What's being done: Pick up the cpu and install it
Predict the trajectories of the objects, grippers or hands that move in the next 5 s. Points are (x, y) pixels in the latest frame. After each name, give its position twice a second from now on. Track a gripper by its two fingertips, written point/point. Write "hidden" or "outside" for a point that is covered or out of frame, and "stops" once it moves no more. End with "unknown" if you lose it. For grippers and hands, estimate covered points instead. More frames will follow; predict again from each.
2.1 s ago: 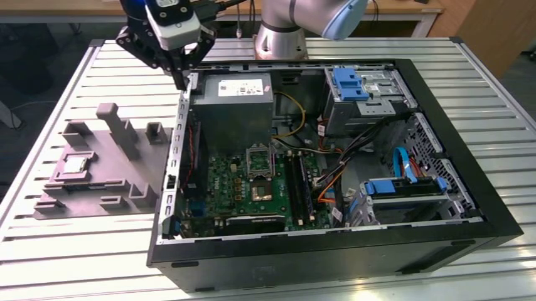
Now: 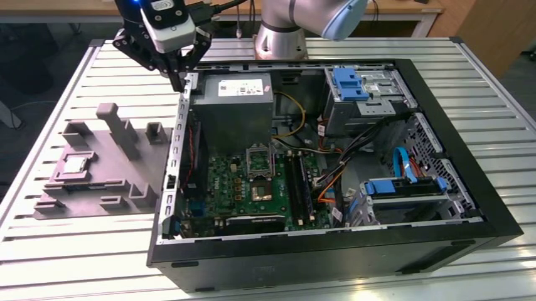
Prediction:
gripper: (182, 91)/(182, 91) (182, 92)/(181, 92) (180, 92)/(180, 92) (179, 92)/(178, 92) (177, 92)/(177, 92) (176, 92)/(175, 92) (175, 92)/(174, 92) (173, 93)/(173, 93) stops

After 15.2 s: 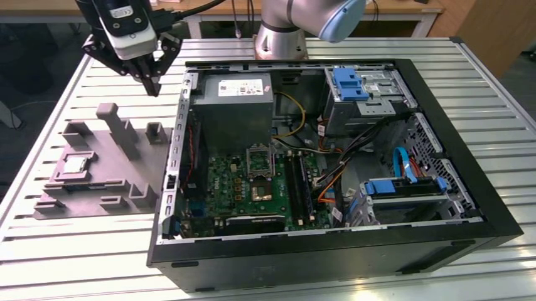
gripper: (157, 96)/(156, 96) (155, 96)/(155, 96) (152, 97)/(152, 97) (151, 97)/(150, 97) (149, 97)/(149, 97) (148, 97)/(148, 97) (148, 97)/(148, 97) (148, 97)/(148, 97) (146, 97)/(145, 97) (140, 97)/(140, 97) (139, 97)/(139, 97)

